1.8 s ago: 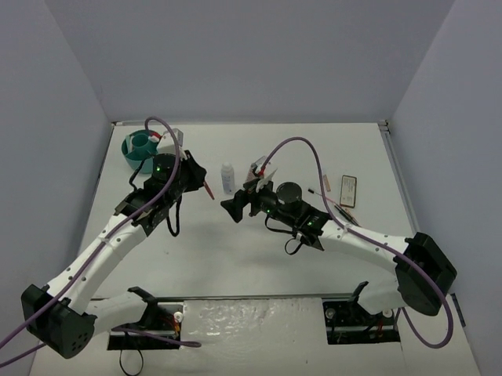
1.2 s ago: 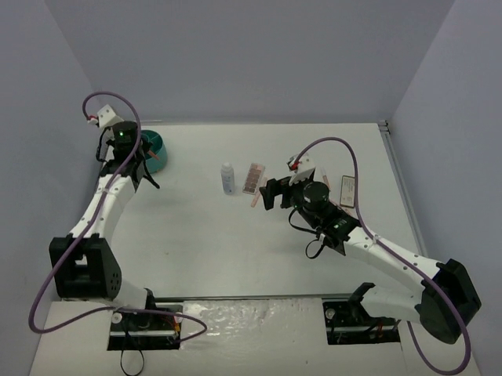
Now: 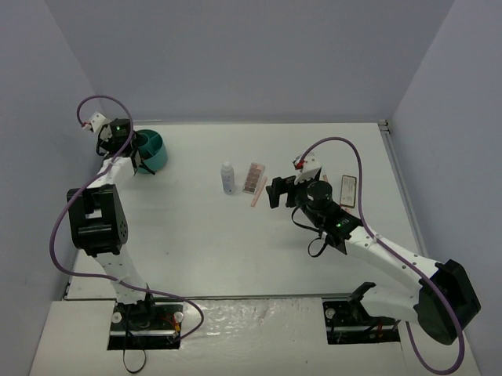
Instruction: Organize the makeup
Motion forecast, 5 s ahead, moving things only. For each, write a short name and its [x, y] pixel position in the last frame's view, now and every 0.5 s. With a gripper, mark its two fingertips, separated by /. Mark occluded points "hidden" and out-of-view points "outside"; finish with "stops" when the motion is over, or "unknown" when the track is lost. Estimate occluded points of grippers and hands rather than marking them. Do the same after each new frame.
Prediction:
pink brow comb brush with black bristles: hidden hidden [326, 198] [326, 198] [326, 198] [326, 198] hidden [326, 198] [326, 198] [326, 198] [313, 200]
black makeup pen with clear cap: hidden hidden hidden hidden hidden [324, 218] [310, 215] [299, 213] stops
robot's left gripper: [122, 146]/[129, 136] [105, 137]/[125, 117] [136, 173]/[165, 164] [153, 195]/[182, 191] stops
robot's right gripper: [267, 187]/[294, 178] [295, 183]/[325, 184] [327, 197]/[354, 207] [334, 206]/[360, 218] [329, 210]/[354, 221] [317, 212]/[334, 220] [306, 204]/[312, 206] [296, 196]/[303, 199] [326, 187]/[338, 190] [322, 196]/[334, 198] [310, 201]/[316, 201]

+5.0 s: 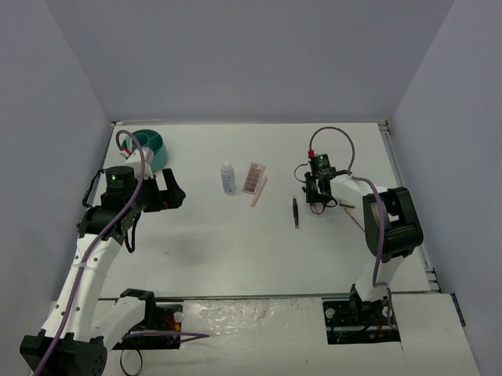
pink brow comb brush with black bristles: [312, 201] [313, 200] [267, 184] [237, 194] [232, 194] [231, 193] [220, 186] [165, 159] [133, 150] [136, 147] [134, 152]
robot's left gripper: [155, 197]/[183, 194] [159, 196]/[186, 193] [187, 182]/[209, 177] [208, 176]/[227, 172] [223, 179]/[232, 177] [229, 180]/[230, 179] [221, 179]/[223, 179] [157, 149]/[159, 148] [116, 139]/[117, 138] [122, 139]/[123, 137] [117, 146]/[128, 133]
robot's right gripper: [310, 201]/[316, 201] [315, 202]/[317, 202] [259, 186]/[260, 185] [232, 194]/[233, 193] [229, 194]/[230, 192] [229, 193]/[230, 192] [224, 200]/[244, 181] [262, 192]/[288, 179] [267, 190]/[294, 179] stops

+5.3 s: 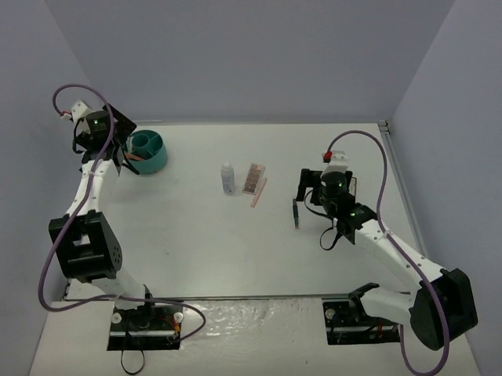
thin pink makeup brush: hidden [352, 217] [352, 217] [344, 216] [337, 216] [307, 206] [253, 195] [230, 194] [224, 189] [186, 168] [153, 155]
robot's left gripper: [107, 143]/[125, 123] [139, 157]/[168, 148] [147, 190]/[177, 186] [147, 189]/[176, 186] [147, 189]/[177, 185] [158, 188]/[185, 185] [200, 178]/[221, 176] [218, 179]/[232, 179] [228, 180]/[230, 180] [191, 158]/[192, 158] [133, 141]/[135, 140]
robot's right gripper: [300, 186]/[329, 187] [340, 202]/[366, 215] [341, 214]/[367, 226] [330, 218]/[347, 224] [332, 222]/[336, 223] [313, 216]/[315, 217] [244, 200]/[246, 199] [229, 197]/[230, 195] [224, 197]/[229, 192] [244, 185]/[268, 171] [276, 181]/[306, 175]

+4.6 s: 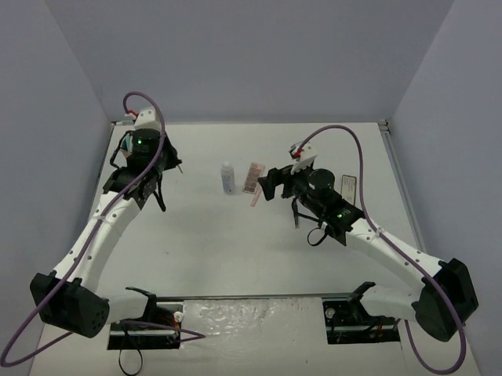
thin pink makeup brush: [173, 161] [148, 154] [135, 151] [136, 154] [136, 154] hidden [136, 154] [136, 154] [136, 154] hidden hidden
black makeup pen with clear cap: [296, 212] [296, 212] [296, 212] [296, 212] [296, 212] [296, 212] [286, 203] [261, 194] [253, 191] [215, 170] [168, 144]
robot's left gripper: [172, 152]/[174, 151] [128, 143]/[129, 142] [125, 142]/[126, 141] [122, 148]/[130, 138] [101, 139]/[124, 120] [131, 155]/[161, 144] [178, 178]/[205, 174] [227, 178]/[252, 179] [246, 180]/[253, 180] [241, 176]/[245, 177] [161, 134]/[165, 132]
robot's right gripper: [258, 179]/[284, 168] [277, 180]/[307, 175] [281, 179]/[310, 175] [282, 180]/[311, 176] [282, 198]/[311, 196] [286, 216]/[305, 216] [290, 213]/[294, 212] [255, 194]/[259, 192] [248, 193]/[251, 190] [240, 199]/[261, 184] [271, 184]/[297, 175]

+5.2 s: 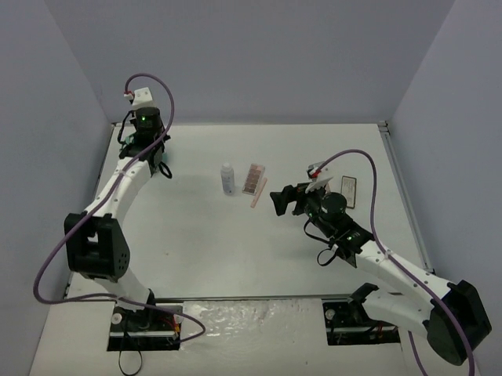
beige concealer tube: [325, 179] [325, 179] [325, 179] [325, 179] [325, 179] hidden hidden hidden hidden [280, 181] [238, 184]
robot's left gripper: [151, 129]/[155, 128] [148, 119]/[153, 118] [148, 132]/[152, 132] [145, 142]/[149, 142] [138, 142]/[150, 142] [128, 130]/[152, 128] [125, 139]/[156, 131] [139, 188]/[169, 183] [149, 189]/[177, 183] [192, 179]/[216, 175] [220, 174]/[240, 171]
robot's right gripper: [271, 192]/[297, 183] [268, 195]/[293, 186] [267, 196]/[292, 186] [266, 196]/[292, 187] [266, 196]/[291, 187] [277, 191]/[304, 187] [309, 186]/[335, 191] [312, 180]/[333, 184] [319, 185]/[322, 185] [269, 189]/[272, 188] [241, 193]/[243, 191]

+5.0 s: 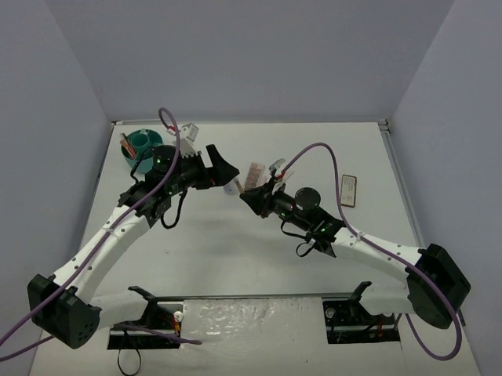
beige concealer tube: [238, 184] [235, 185] hidden hidden hidden hidden hidden [156, 150] [156, 150] hidden [156, 150]
flat pink eyebrow pencil: [259, 192] [259, 192] [259, 192] [259, 192] [259, 192] [259, 192] [259, 192] hidden hidden hidden [246, 197]
robot's left gripper: [216, 174]/[237, 171] [235, 175]/[238, 174] [182, 147]/[186, 147] [141, 135]/[145, 135] [138, 135]/[141, 135] [136, 139]/[147, 140] [122, 131]/[146, 128] [117, 149]/[148, 140] [144, 185]/[172, 178] [171, 184]/[197, 181] [213, 183]/[236, 181]
robot's right gripper: [242, 194]/[244, 192] [236, 193]/[243, 187] [245, 193]/[268, 181] [260, 186]/[285, 176] [261, 187]/[285, 179] [261, 187]/[286, 179] [261, 187]/[286, 183] [246, 202]/[270, 199] [257, 198]/[269, 197] [273, 208]/[276, 208] [246, 202]/[249, 200]

